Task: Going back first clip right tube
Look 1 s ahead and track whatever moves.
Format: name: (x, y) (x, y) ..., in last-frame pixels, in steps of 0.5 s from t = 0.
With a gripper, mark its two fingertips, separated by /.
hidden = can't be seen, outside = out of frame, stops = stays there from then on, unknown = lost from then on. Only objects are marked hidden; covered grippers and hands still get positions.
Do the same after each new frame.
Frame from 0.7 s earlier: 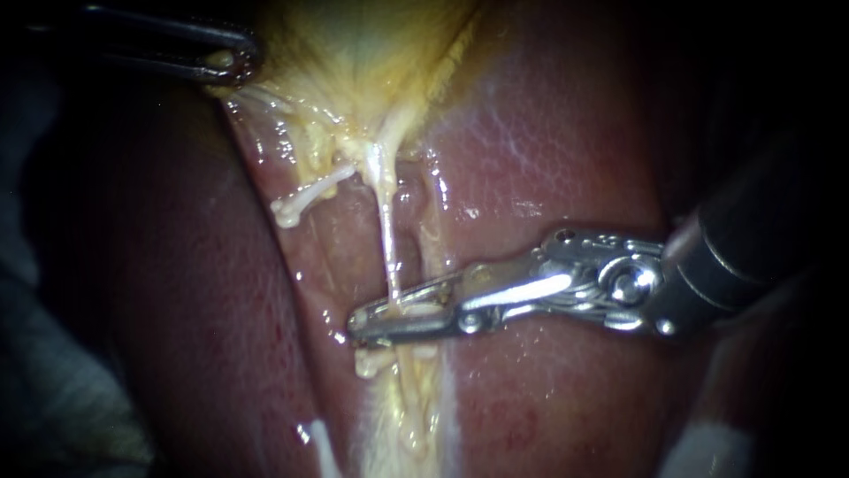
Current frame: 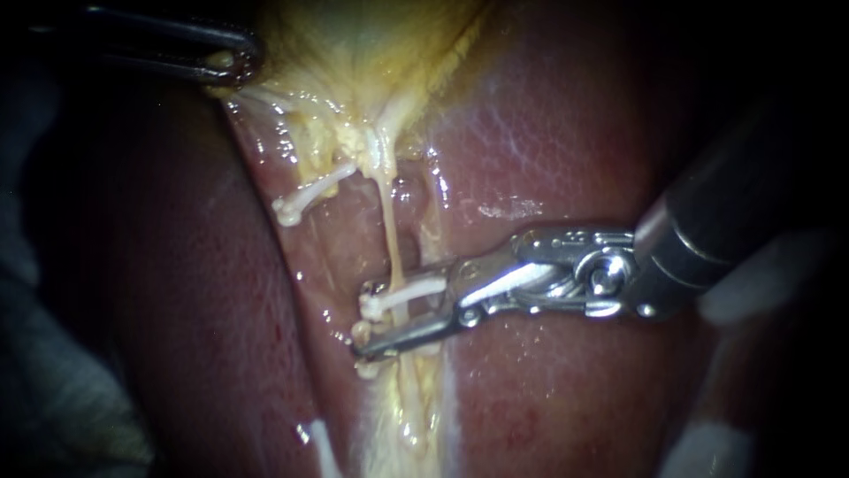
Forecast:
right gripper: (365, 288)/(357, 351) (402, 259)/(401, 332) (481, 237)/(483, 317)

